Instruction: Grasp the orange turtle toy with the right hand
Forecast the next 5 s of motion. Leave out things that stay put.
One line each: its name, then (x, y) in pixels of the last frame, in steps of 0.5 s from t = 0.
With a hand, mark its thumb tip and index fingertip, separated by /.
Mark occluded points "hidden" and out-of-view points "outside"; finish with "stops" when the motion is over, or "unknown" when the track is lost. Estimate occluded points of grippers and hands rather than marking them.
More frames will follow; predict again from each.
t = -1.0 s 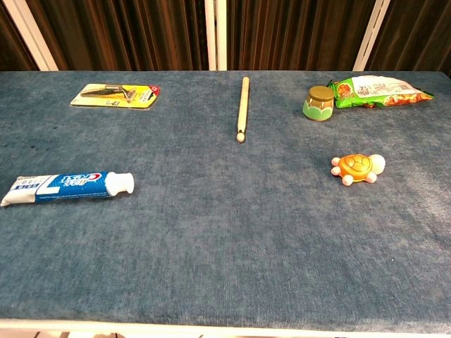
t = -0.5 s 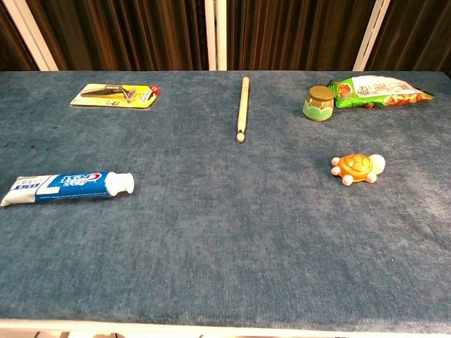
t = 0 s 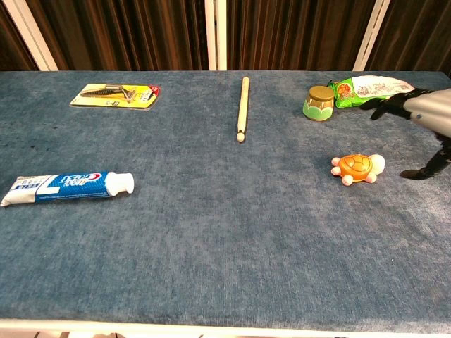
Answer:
right robot hand: (400, 175)/(360, 107) (372, 179)/(339, 131) (356, 177)/(337, 155) (353, 173)/(339, 153) (367, 185)/(333, 133) (366, 178)/(336, 143) (356, 169)/(340, 158) (353, 167)/(344, 156) (366, 173)/(351, 154) (370, 179)/(354, 156) (359, 176)/(357, 159)

